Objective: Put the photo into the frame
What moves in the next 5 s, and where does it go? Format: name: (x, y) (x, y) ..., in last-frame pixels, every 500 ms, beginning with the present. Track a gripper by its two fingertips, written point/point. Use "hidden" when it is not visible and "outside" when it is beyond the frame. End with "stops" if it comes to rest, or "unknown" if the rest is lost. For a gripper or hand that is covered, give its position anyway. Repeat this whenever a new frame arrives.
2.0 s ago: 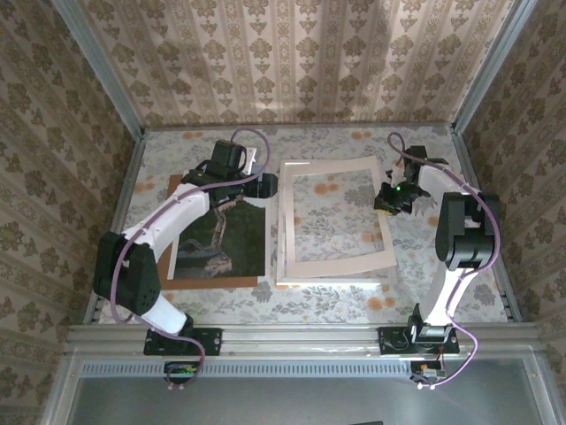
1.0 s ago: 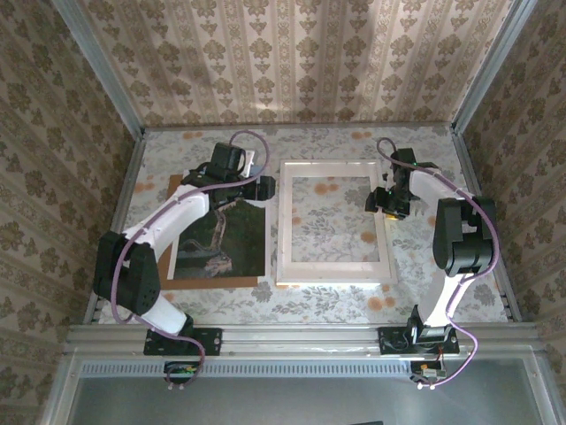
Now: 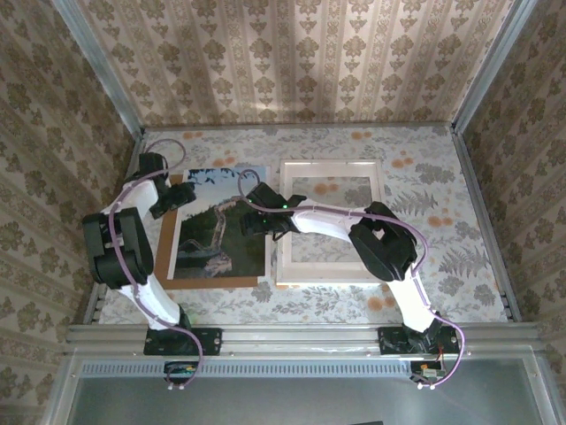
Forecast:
landscape photo: (223, 222) (223, 222) (223, 222) (225, 221) (222, 217) (222, 212) (228, 210) (285, 160) (314, 137) (310, 144) (327, 123)
robot's left gripper: (166, 210)/(189, 199) (173, 212)/(195, 202) (173, 213)/(195, 204) (180, 210)/(199, 202) (180, 210)/(198, 201) (181, 211)/(198, 202) (174, 207)/(194, 196) (240, 172)/(268, 190) (298, 185)/(313, 210) (302, 179)/(303, 180) (278, 128)/(279, 129)
robot's right gripper: (248, 226)/(270, 223) (262, 219)/(285, 217) (253, 220)/(275, 220) (255, 216)/(274, 218) (253, 210)/(267, 214) (241, 203)/(255, 207) (252, 197)/(252, 197) (308, 127)/(308, 127) (321, 127)/(321, 128) (320, 126)/(325, 133) (369, 124)/(382, 144)

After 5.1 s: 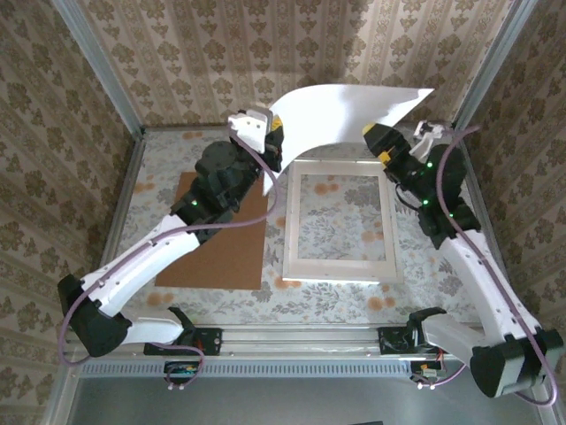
landscape photo: (332, 117) (318, 104) (278, 123) (245, 137) (246, 134) (252, 143) (259, 152) (321, 215) (334, 222) (337, 215) (336, 211)
robot's left gripper: (278, 121)/(279, 121) (279, 111)/(280, 111) (245, 113)/(246, 113) (222, 112)/(222, 112) (224, 111)/(224, 110) (227, 125)/(227, 125) (224, 147)/(224, 146) (223, 231)/(234, 216) (218, 233)/(235, 220) (223, 225)/(240, 214) (224, 221)/(240, 211)
robot's right gripper: (365, 129)/(377, 147) (353, 126)/(360, 144) (313, 131)/(313, 150) (307, 133)/(303, 154) (297, 136)/(290, 161) (307, 130)/(300, 144) (313, 132)/(312, 133) (347, 177)/(347, 178) (363, 199)/(363, 199) (366, 178)/(367, 179) (367, 182)/(368, 183)

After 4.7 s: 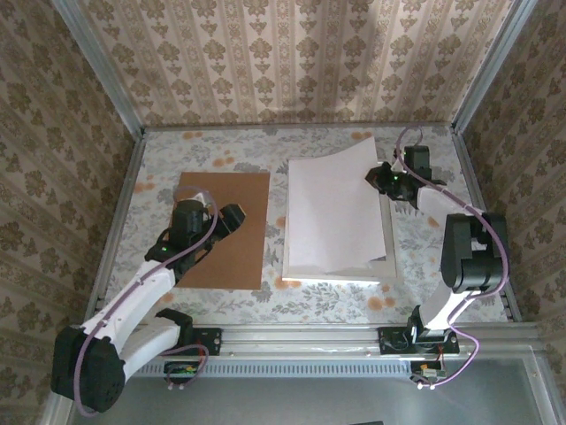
robot's left gripper: (224, 222)/(240, 212) (225, 221)/(241, 210) (225, 221)/(241, 210) (224, 218)/(242, 208) (198, 212)/(220, 200) (162, 209)/(186, 196) (167, 211)/(191, 202) (174, 210)/(191, 203) (171, 201)/(184, 189) (169, 186)/(179, 172) (169, 198)/(180, 183)
robot's right gripper: (366, 177)/(366, 178) (369, 181)/(370, 181) (370, 185)/(371, 186) (368, 183)/(384, 191) (373, 178)/(400, 183) (247, 218)/(275, 217) (243, 219)/(269, 224) (245, 216)/(267, 224) (247, 212)/(268, 222) stops

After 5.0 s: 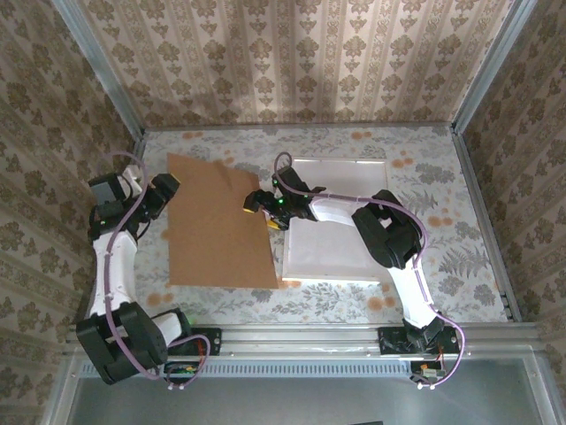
white picture frame: (341, 219) (341, 219) (342, 219) (343, 218) (345, 218) (347, 218) (349, 218) (349, 218) (338, 218) (322, 219) (322, 219)
landscape photo: (341, 218) (341, 218) (342, 218) (343, 217) (345, 217) (347, 217) (349, 217) (349, 217) (338, 217) (322, 218) (322, 218)
brown backing board: (218, 225) (219, 227) (220, 227) (219, 229) (220, 226) (217, 221) (231, 199) (263, 177) (270, 183) (292, 202) (318, 210)
robot's left gripper: (169, 197)/(180, 183) (167, 204)/(175, 189) (169, 205)/(170, 188) (165, 210)/(164, 190) (165, 206)/(169, 193) (182, 213)/(183, 212) (177, 185)/(178, 184) (227, 164)/(228, 163) (227, 166)/(227, 165) (263, 191)/(263, 190) (285, 194)/(286, 193)
robot's right gripper: (247, 208)/(267, 221) (247, 208)/(266, 222) (248, 206)/(266, 221) (248, 202)/(265, 218) (250, 201)/(265, 215) (245, 196)/(260, 207) (272, 162)/(292, 170) (391, 174)/(415, 189) (374, 193)/(397, 205) (361, 185)/(382, 198) (378, 172)/(401, 184)

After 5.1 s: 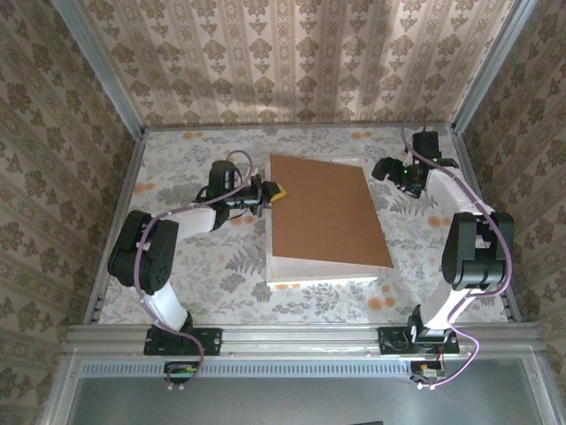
robot's left gripper: (286, 194)/(286, 193) (287, 196)/(287, 195) (284, 200)/(285, 198) (281, 205)/(282, 199) (279, 205)/(282, 195) (279, 205)/(282, 198) (279, 203)/(283, 197) (283, 204)/(287, 198) (285, 207)/(293, 198) (277, 208)/(292, 198) (272, 212)/(291, 203)
robot's right gripper: (377, 174)/(400, 187) (362, 196)/(382, 212) (358, 198)/(372, 212) (356, 199)/(369, 212) (353, 199)/(366, 212) (353, 195)/(367, 208) (354, 197)/(370, 210) (359, 193)/(377, 205) stops

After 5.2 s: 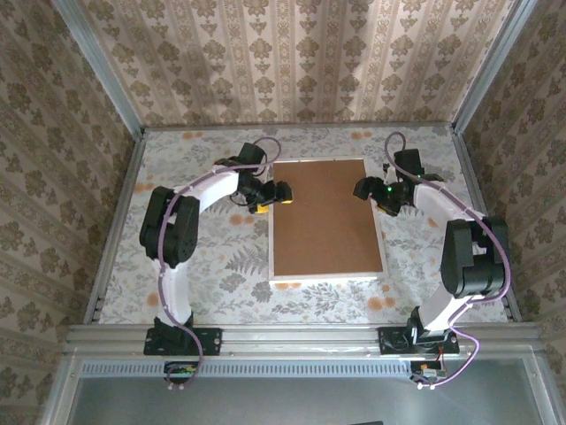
robot's left gripper: (269, 209)/(289, 202) (254, 220)/(277, 220) (289, 229)/(306, 252) (261, 174)/(286, 180) (282, 154)/(303, 160) stops
robot's right gripper: (356, 194)/(375, 206) (355, 213)/(382, 222) (360, 221)/(388, 231) (355, 236)/(383, 243) (325, 254)/(349, 241) (321, 259)/(337, 235) (334, 278)/(342, 249) (335, 278)/(339, 249) (334, 277)/(337, 247) stops

